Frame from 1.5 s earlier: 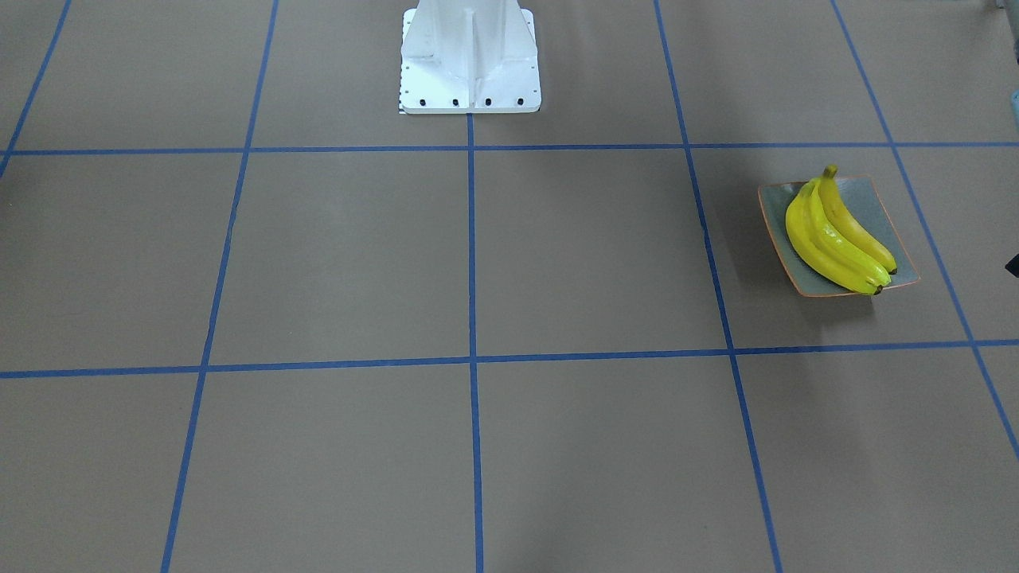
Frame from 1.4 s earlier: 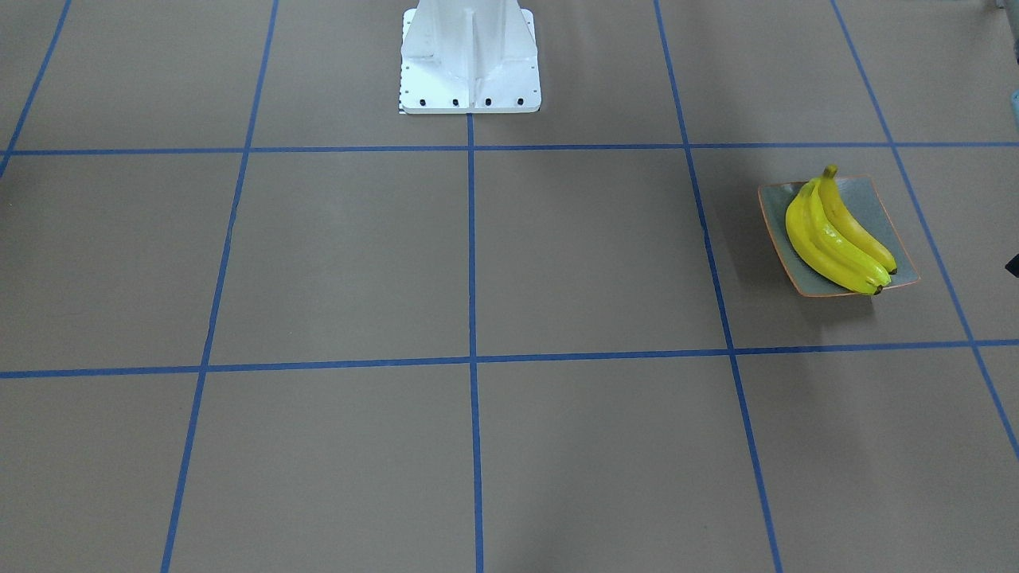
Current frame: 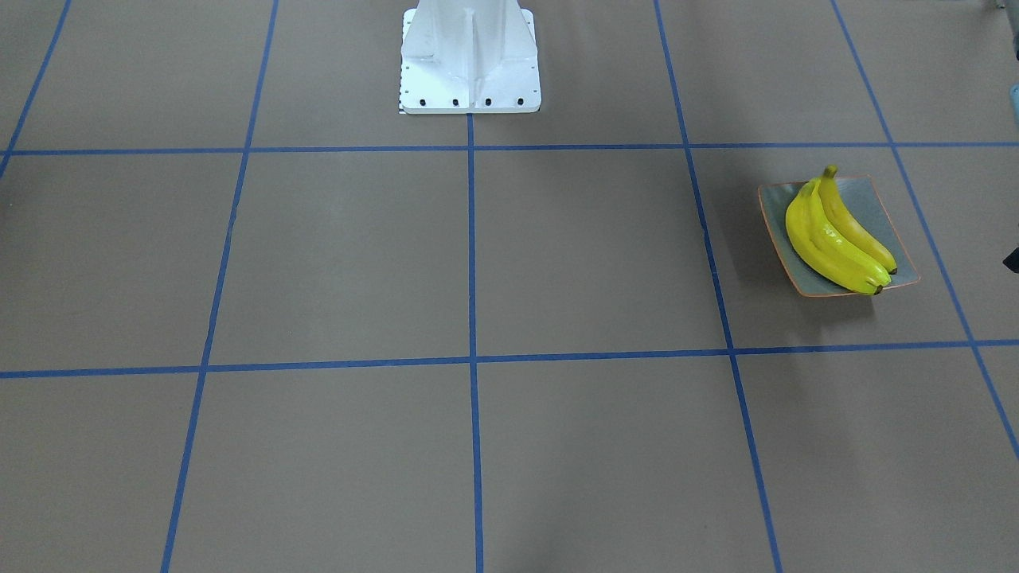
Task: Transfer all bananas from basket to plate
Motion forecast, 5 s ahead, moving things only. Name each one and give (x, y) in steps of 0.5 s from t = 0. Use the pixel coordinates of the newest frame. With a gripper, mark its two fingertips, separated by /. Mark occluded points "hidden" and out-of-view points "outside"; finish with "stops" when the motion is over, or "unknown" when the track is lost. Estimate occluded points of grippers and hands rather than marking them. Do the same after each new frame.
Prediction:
yellow banana: hidden hidden hidden hidden hidden hidden (129, 326) (179, 315) (260, 297) (337, 277) (374, 250)
robot's left gripper: outside/(1009, 270) outside/(1007, 267) outside/(1006, 263) outside/(1001, 251) (1017, 256)/(976, 246) (930, 276)/(893, 268) (833, 289)/(795, 282) (717, 293)/(672, 282) (636, 284)/(586, 269) (578, 273)/(526, 253) (543, 267)/(489, 240)
robot's right gripper: outside outside outside outside outside outside (59, 313)/(30, 326) (220, 272)/(196, 282) (290, 252)/(265, 262) (366, 246)/(340, 255) (420, 223)/(394, 228)

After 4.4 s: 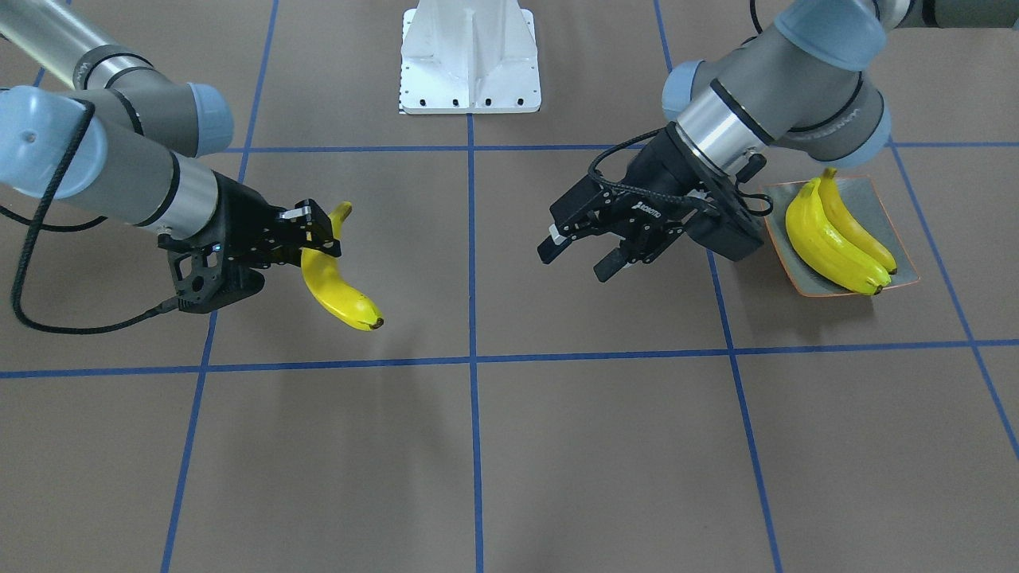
yellow banana: (333, 280) (370, 253) (408, 225) (445, 197) (453, 194) (458, 193) (460, 195) (460, 196) (460, 196) (463, 196) (485, 202)
robot's left gripper: (583, 274)/(531, 254) (546, 267)/(493, 241) (520, 265)/(469, 233) (503, 252)/(456, 222) (491, 242)/(446, 213) (482, 237)/(441, 211) (474, 231)/(436, 205) (473, 228)/(435, 202) (471, 232)/(434, 206) (456, 228)/(435, 214) (456, 227)/(437, 214)
robot's right gripper: (358, 248)/(332, 257) (416, 227)/(390, 231) (443, 183)/(418, 190) (453, 163)/(427, 172) (461, 158)/(435, 166) (470, 158)/(444, 165) (473, 160)/(447, 166) (474, 160)/(448, 165) (473, 159)/(447, 163) (473, 158)/(447, 162) (479, 151)/(434, 160)

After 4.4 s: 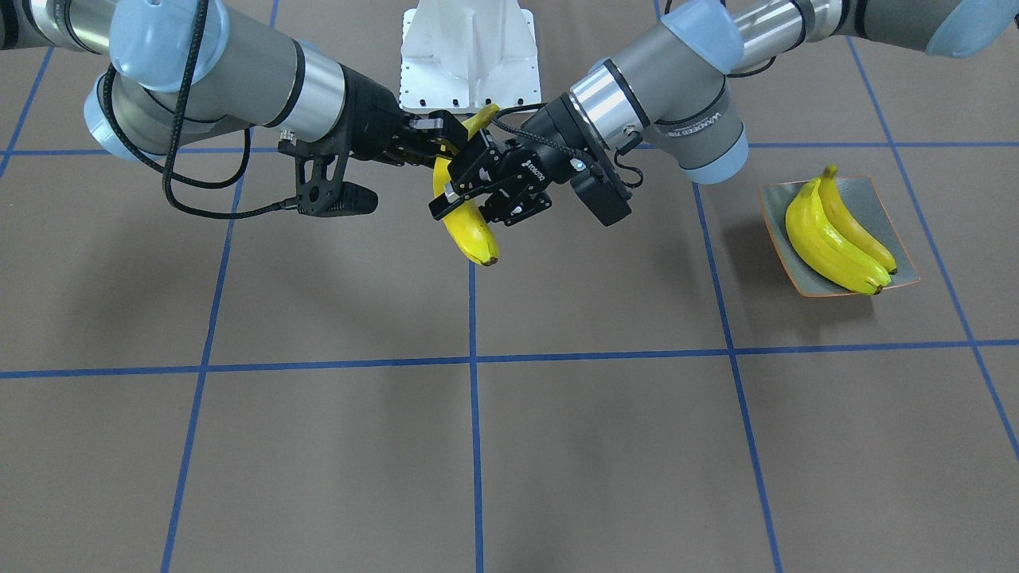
yellow banana: (460, 196) (482, 202) (509, 208) (626, 224) (742, 241) (828, 252) (834, 246) (828, 244) (821, 243) (812, 244) (804, 247)
robot's left gripper: (458, 229)/(435, 214) (456, 227)/(437, 214) (503, 243)/(485, 232) (662, 281)/(647, 275) (784, 286)/(769, 285) (830, 273)/(815, 277) (837, 265)/(822, 271) (819, 260)/(804, 266) (816, 259)/(800, 265) (815, 258)/(799, 264) (821, 253)/(793, 263)
robot's right gripper: (473, 158)/(447, 163) (479, 151)/(435, 160) (445, 151)/(397, 162) (392, 182)/(346, 191) (364, 207)/(321, 214) (349, 226)/(307, 232) (345, 232)/(304, 237) (342, 234)/(301, 238) (342, 234)/(301, 238) (343, 230)/(302, 235) (341, 222)/(300, 229)

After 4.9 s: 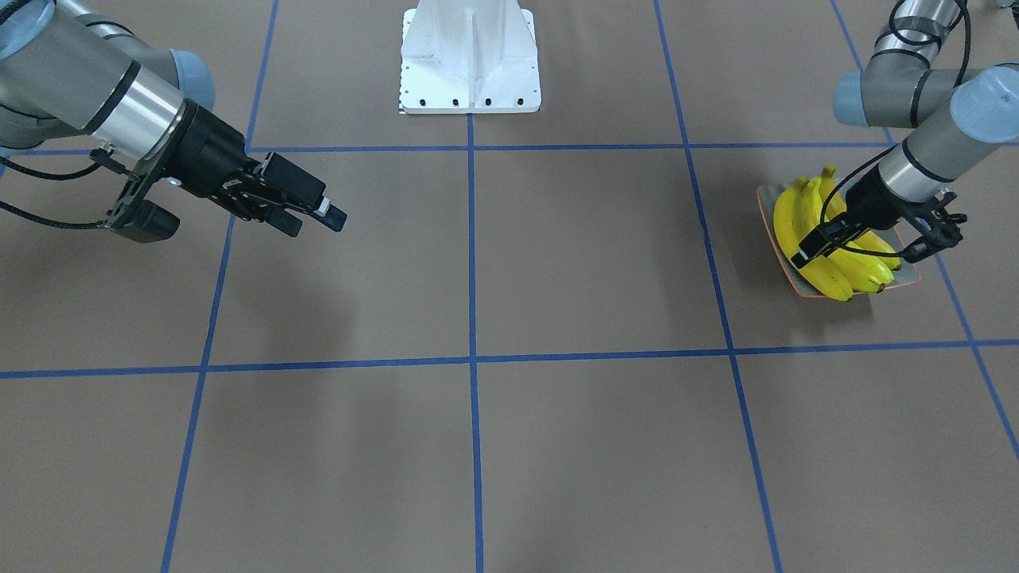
robot's left gripper: (818, 255)/(795, 264) (827, 245)/(791, 257) (918, 240)/(874, 241) (1003, 235)/(945, 226) outside/(996, 230) outside/(1004, 237) outside/(994, 230) outside/(1016, 223) outside stops
robot's right gripper: (342, 223)/(301, 229) (330, 222)/(290, 229) (210, 259)/(174, 263) (22, 268)/outside outside outside outside outside outside outside outside

